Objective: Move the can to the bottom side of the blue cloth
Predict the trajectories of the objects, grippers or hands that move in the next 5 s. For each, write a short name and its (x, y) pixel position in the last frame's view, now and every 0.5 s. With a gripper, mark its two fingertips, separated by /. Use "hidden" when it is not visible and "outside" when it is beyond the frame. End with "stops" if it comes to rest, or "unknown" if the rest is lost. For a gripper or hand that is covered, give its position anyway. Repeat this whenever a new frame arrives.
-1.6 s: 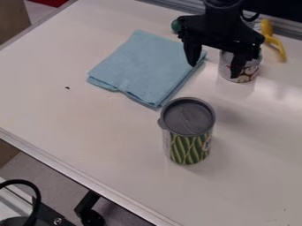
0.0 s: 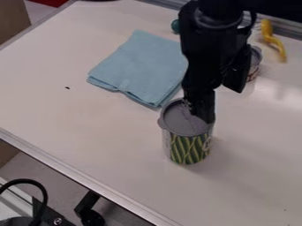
green bean can with gray lid: (187, 131) (187, 131) (187, 131) (184, 131) (179, 130) (159, 124) (138, 117) (118, 110) (106, 105) stops
black robot gripper: (208, 123)/(238, 92) (218, 138)/(240, 107) (227, 152)/(241, 122) (216, 161)/(232, 131) (198, 162)/(219, 131) (174, 154)/(198, 125) (149, 147)/(176, 119) (125, 139)/(155, 113) (109, 128)/(141, 102) (112, 127)/(144, 101) (130, 132)/(163, 107)

